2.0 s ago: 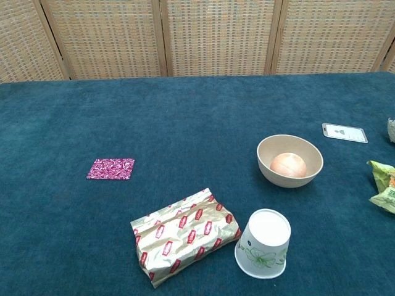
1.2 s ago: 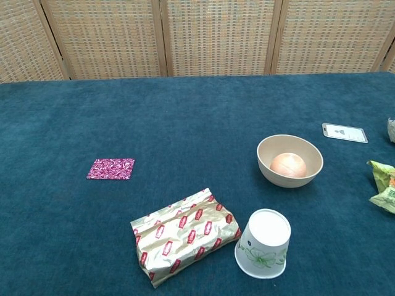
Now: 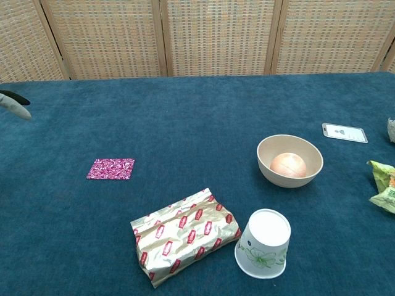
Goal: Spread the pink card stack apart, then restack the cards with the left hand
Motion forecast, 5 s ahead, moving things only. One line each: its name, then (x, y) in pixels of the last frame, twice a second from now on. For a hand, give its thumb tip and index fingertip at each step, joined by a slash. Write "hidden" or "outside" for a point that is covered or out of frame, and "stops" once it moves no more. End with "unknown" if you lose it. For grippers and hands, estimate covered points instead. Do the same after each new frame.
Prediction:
pink patterned card: (111, 169) (111, 169) (111, 169) (111, 169) (111, 169) (110, 172) (109, 183) (110, 201) stops
pink patterned card: hidden hidden hidden hidden hidden (111, 170) (111, 170) (111, 170) (111, 170) (111, 170) (99, 172)
left robot hand: (0, 137)/(30, 118) (43, 144)/(78, 131) (86, 158)/(111, 151) (109, 168)/(127, 164) (116, 176)/(131, 172) (115, 190)/(130, 183) (110, 210)/(129, 200) (102, 239)/(129, 223) (108, 187)/(130, 175) (123, 185)/(136, 179) (109, 190)/(123, 184)

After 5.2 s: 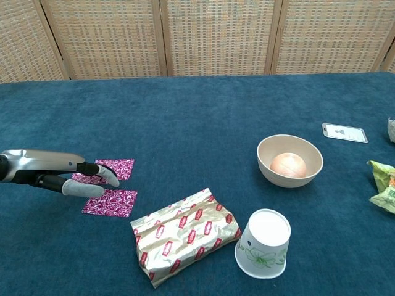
pink patterned card: (94, 173) (75, 180) (56, 186) (45, 188) stops
left robot hand: (103, 192)/(118, 186) (81, 203)/(100, 194) (56, 209)/(80, 197) (46, 194)/(75, 168) (65, 167)/(93, 129) (82, 163)/(103, 133) (88, 165)/(106, 136) (93, 168)/(109, 141) (98, 176)/(111, 150) (99, 183)/(110, 157) (101, 182)/(113, 156)

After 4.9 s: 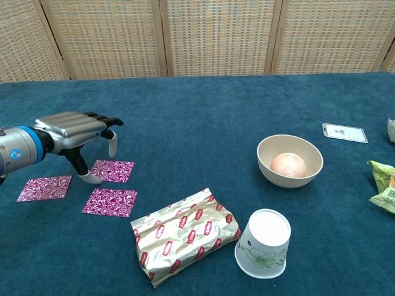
pink patterned card: (110, 171) (110, 171) (110, 171) (110, 171) (110, 171) (112, 171) (111, 166) (110, 177) (109, 191) (111, 199) (112, 202)
left robot hand: (101, 182)/(112, 156) (104, 183)/(115, 157) (105, 184)/(116, 159) (106, 184)/(116, 160) (107, 184)/(115, 161) (108, 183)/(116, 160) (107, 178)/(114, 156) (104, 190)/(113, 166) (101, 205)/(114, 178) (100, 212)/(116, 180) (88, 203)/(110, 164)

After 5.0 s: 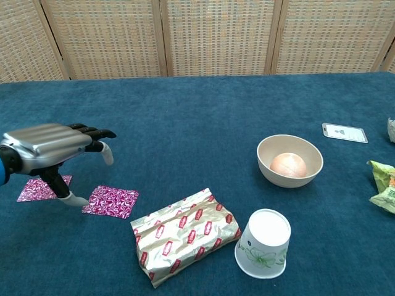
pink patterned card: (44, 188) (44, 188) (44, 188) (44, 189) (44, 189) (44, 189) (44, 189) (44, 190) (49, 183) (73, 176) (99, 185)
left robot hand: (88, 203)/(110, 164) (54, 199)/(73, 167) (50, 200)/(64, 175) (52, 200)/(64, 175) (51, 202)/(63, 175) (51, 203)/(63, 176) (51, 202)/(63, 176) (51, 202)/(64, 177) (55, 196)/(69, 172) (80, 190)/(95, 166) (104, 201)/(119, 175)

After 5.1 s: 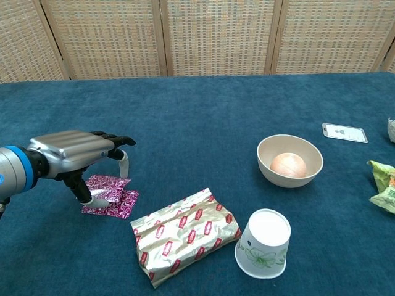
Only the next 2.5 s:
pink patterned card: (104, 188) (107, 197) stops
left robot hand: (109, 204)/(124, 178) (111, 213)/(127, 185) (106, 202)/(135, 157) (37, 143)/(57, 87) outside outside

